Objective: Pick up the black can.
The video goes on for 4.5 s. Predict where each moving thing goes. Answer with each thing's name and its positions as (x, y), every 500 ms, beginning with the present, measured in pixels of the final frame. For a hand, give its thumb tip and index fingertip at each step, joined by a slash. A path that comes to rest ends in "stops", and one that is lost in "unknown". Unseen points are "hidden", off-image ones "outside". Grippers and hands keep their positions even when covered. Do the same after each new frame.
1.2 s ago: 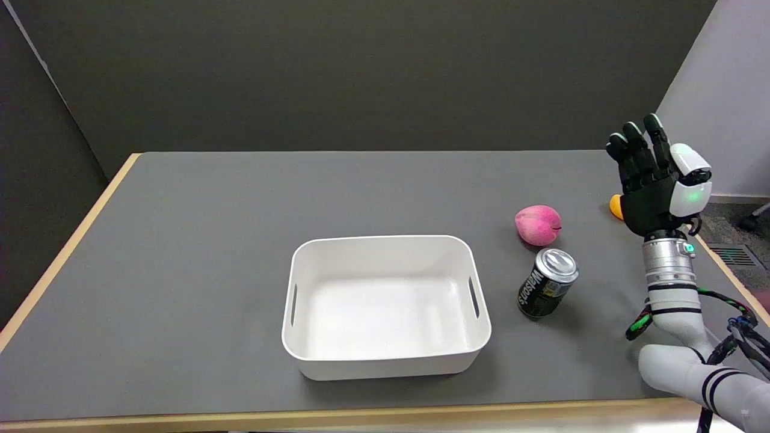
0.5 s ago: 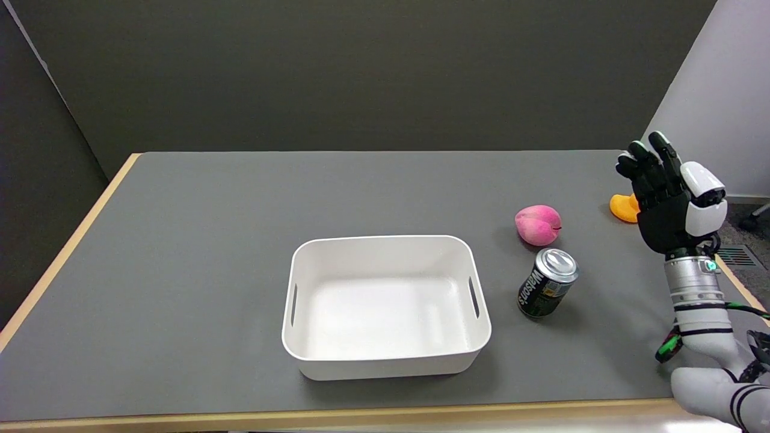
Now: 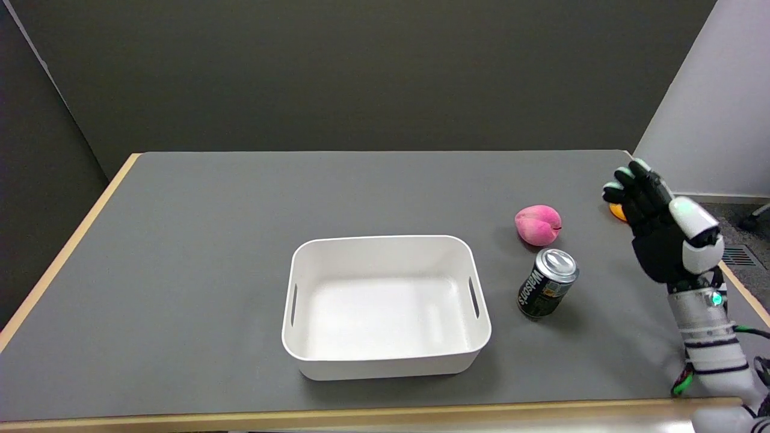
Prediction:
black can: (547, 283) (544, 283) (541, 283) (538, 283) (537, 278) (537, 273) (537, 268) (533, 266) (532, 268) (528, 257)
pink peach: (538, 225) (538, 225) (538, 225) (538, 225) (538, 224) (538, 223) (538, 223) (536, 212) (532, 202) (534, 206)
black and white robot hand: (675, 201)/(634, 161) (642, 223)/(601, 182) (610, 245)/(568, 204) (577, 267)/(535, 225) (571, 265)/(537, 224) (564, 262)/(539, 223) (557, 260)/(540, 223) (545, 263)/(536, 229) (538, 263)/(539, 236) (537, 255)/(535, 225)

